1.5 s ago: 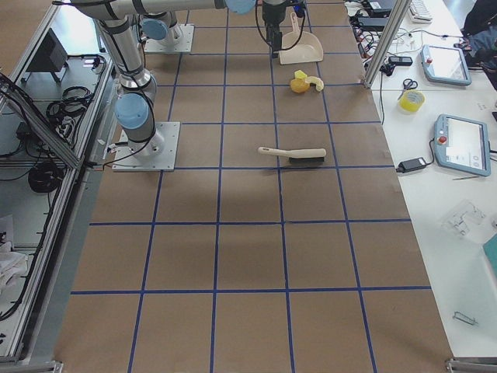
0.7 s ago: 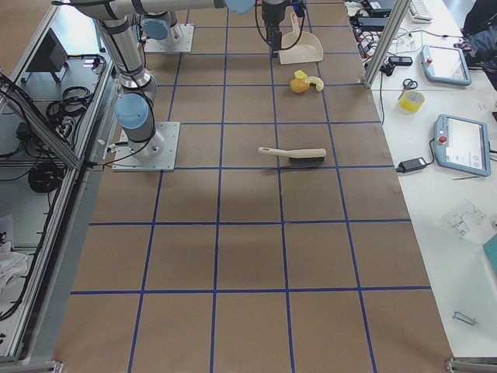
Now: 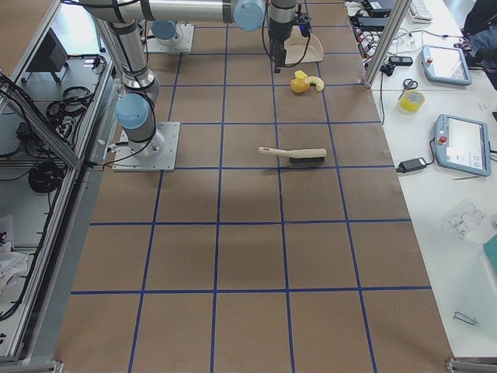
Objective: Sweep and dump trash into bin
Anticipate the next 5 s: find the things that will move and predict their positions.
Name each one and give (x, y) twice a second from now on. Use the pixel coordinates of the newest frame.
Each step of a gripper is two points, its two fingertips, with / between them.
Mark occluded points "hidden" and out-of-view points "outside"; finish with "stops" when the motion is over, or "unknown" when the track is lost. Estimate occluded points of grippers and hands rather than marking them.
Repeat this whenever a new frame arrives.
beige hand brush: (297, 155) (297, 155) (297, 155) (297, 155) (297, 155) (297, 155) (297, 155) (298, 154) (299, 152) (301, 144) (304, 135)
robot's left gripper: outside (296, 0)/(282, 5) (299, 15)/(283, 17) (299, 20)/(284, 21) (299, 23)/(285, 23) (299, 24)/(286, 25) (298, 26)/(288, 27) stops
robot's right gripper: (273, 58)/(277, 74) (278, 114)/(284, 131) (269, 144)/(274, 162) (265, 147)/(270, 165) (265, 147)/(268, 164) (266, 150)/(267, 162) (266, 152)/(267, 160) (267, 154)/(267, 159) (268, 152)/(269, 157) (269, 150)/(270, 155) (274, 133)/(274, 138)

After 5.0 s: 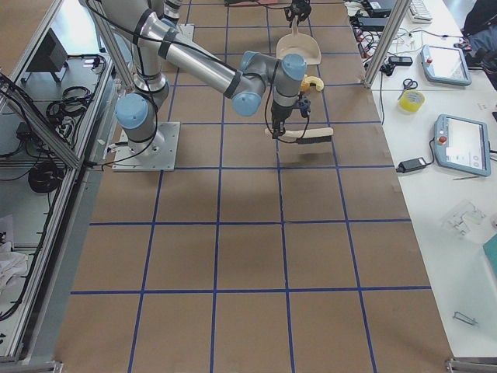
beige hand brush: (304, 135) (303, 119) (302, 102) (300, 92) (298, 88) (296, 84) (294, 79) (292, 73) (288, 66) (285, 59) (286, 55)
orange round food piece: (299, 85) (299, 85) (299, 85) (299, 85) (298, 83) (298, 81) (296, 76) (293, 69) (291, 59) (290, 49) (290, 48)
yellow sponge piece: (301, 75) (301, 75) (301, 75) (301, 75) (301, 74) (302, 73) (303, 69) (305, 65) (307, 61) (308, 58) (308, 56)
pale curved bread piece: (315, 82) (315, 82) (315, 82) (315, 82) (315, 82) (315, 81) (316, 79) (316, 77) (315, 74) stops
robot's right gripper: (273, 134)/(274, 139) (279, 106)/(279, 110) (279, 92)/(279, 95) (274, 86)/(274, 88) (272, 84)/(272, 87) (271, 80)/(270, 83) (270, 75)/(269, 78) (267, 71)/(266, 74) (262, 63)/(262, 67) (260, 57)/(260, 60) (259, 49)/(259, 52)

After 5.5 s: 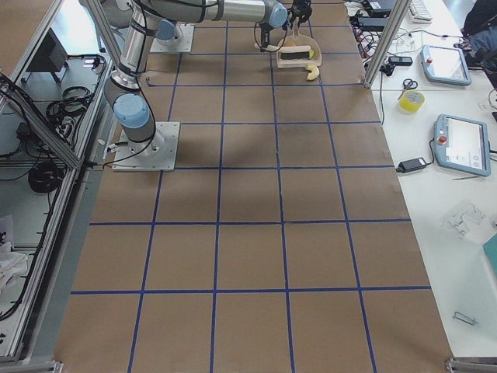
beige hand brush: (287, 51) (301, 65) (310, 75) (309, 76) (307, 78) (305, 76) (300, 68) (295, 59) (296, 60) (304, 82) (311, 104)
beige dustpan: (299, 49) (299, 49) (299, 49) (299, 49) (299, 49) (299, 49) (299, 49) (299, 49) (299, 48) (299, 42) (298, 36)
pale curved bread piece: (313, 72) (313, 72) (313, 72) (313, 71) (313, 70) (312, 68) (311, 62) (310, 55) (308, 51) hidden hidden
robot's right gripper: (262, 49)/(262, 52) (273, 59)/(273, 62) (286, 74)/(287, 78) (289, 81)/(290, 85) (285, 81)/(285, 84) (280, 77)/(280, 80) (274, 69)/(274, 72) (270, 58)/(270, 62) (269, 54)/(269, 57) (279, 63)/(278, 66) (286, 91)/(285, 95)

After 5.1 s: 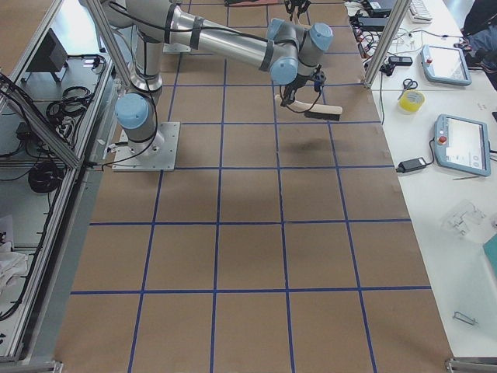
beige hand brush: (313, 110) (309, 125) (305, 141) (301, 157) stops
robot's left gripper: (297, 23)/(291, 23) (293, 6)/(288, 6) outside outside outside outside outside outside outside outside outside
robot's right gripper: (283, 101)/(283, 105) (276, 136)/(276, 141) (272, 154)/(272, 159) (271, 155)/(271, 161) (270, 155)/(271, 162) (272, 150)/(273, 165) (275, 142)/(275, 159) (278, 122)/(278, 141) (280, 92)/(278, 111) (273, 55)/(272, 72) (265, 36)/(266, 52)

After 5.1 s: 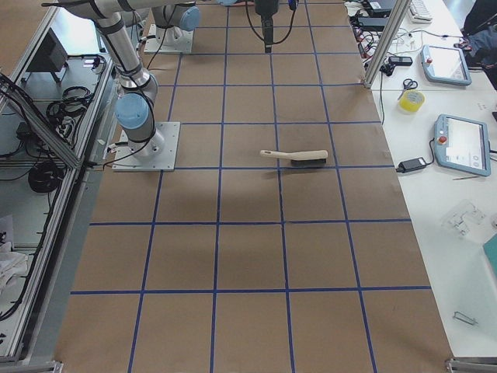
beige dustpan: hidden hidden hidden hidden hidden hidden hidden hidden hidden (293, 6) (297, 24)
robot's left gripper: outside outside outside outside outside outside outside outside outside outside (304, 11)/(299, 11)

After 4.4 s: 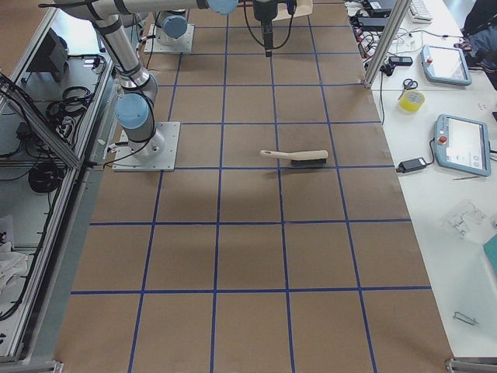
beige dustpan: (292, 3) (297, 22) (301, 39) (300, 41) (299, 43) stops
robot's left gripper: outside (304, 9)/(298, 9) (305, 23)/(300, 22) (304, 25)/(299, 24) (302, 27)/(297, 26) (302, 27)/(296, 26) (306, 22)/(292, 20) (304, 10)/(288, 11) outside outside outside

